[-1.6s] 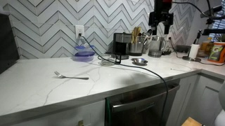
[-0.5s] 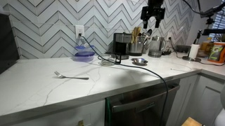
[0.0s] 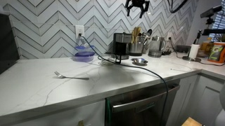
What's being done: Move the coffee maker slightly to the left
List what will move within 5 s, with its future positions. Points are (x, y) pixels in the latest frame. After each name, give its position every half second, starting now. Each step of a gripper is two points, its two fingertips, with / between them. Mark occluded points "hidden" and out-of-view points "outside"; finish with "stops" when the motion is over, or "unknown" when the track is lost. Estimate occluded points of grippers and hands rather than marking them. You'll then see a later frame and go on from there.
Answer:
gripper: (140, 18)/(129, 17) (133, 19)/(122, 18) (130, 22)/(121, 22) (130, 23)/(121, 23) (127, 30)/(119, 29) (127, 32)/(119, 30) (128, 33)/(120, 32) stops

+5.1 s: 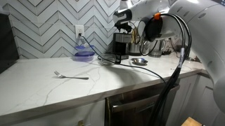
gripper: (128, 34)/(120, 32) (128, 34)/(120, 33) (127, 33)/(119, 33) (128, 33)/(120, 32) (128, 34)/(120, 33) (127, 35)/(120, 34) (127, 36)/(120, 34) (128, 36)/(120, 34) (127, 34)/(120, 31) (127, 31)/(120, 28) (131, 25)/(122, 23)

